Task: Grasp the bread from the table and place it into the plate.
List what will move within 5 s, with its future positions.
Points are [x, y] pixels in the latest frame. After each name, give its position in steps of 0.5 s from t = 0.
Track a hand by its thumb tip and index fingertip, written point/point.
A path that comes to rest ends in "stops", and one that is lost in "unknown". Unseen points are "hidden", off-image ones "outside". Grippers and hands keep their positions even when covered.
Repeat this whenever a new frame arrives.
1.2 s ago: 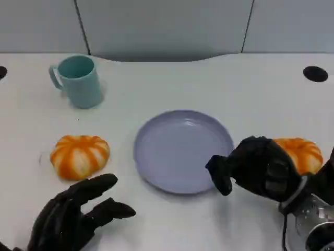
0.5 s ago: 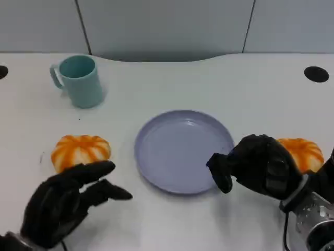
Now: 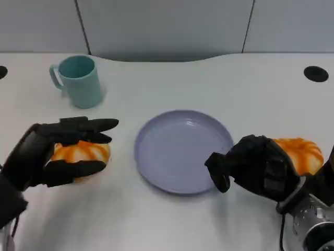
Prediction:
round orange bread: [80, 156] [80, 156] [80, 156] [75, 155] [65, 139] [105, 114] [163, 124] [176, 134] [166, 131] stops
hand on the left: [104, 165]/[117, 122] [101, 162]/[103, 122] [98, 159]/[89, 121] [91, 155]/[84, 128] [80, 136]/[76, 115] [117, 107]/[115, 87] [173, 116]/[176, 98] [183, 128]/[181, 95] [143, 98]/[136, 69] [113, 148]/[93, 124] [121, 179]/[95, 154]
hand on the right: [224, 190]/[208, 164] [223, 193]/[207, 166] [222, 196]/[206, 169] [224, 199]/[208, 172] [223, 196]/[207, 170] [212, 183]/[200, 157] [210, 177]/[197, 150] [207, 176]/[197, 149] [202, 172]/[195, 147] [201, 170]/[193, 146] [215, 174]/[199, 148]

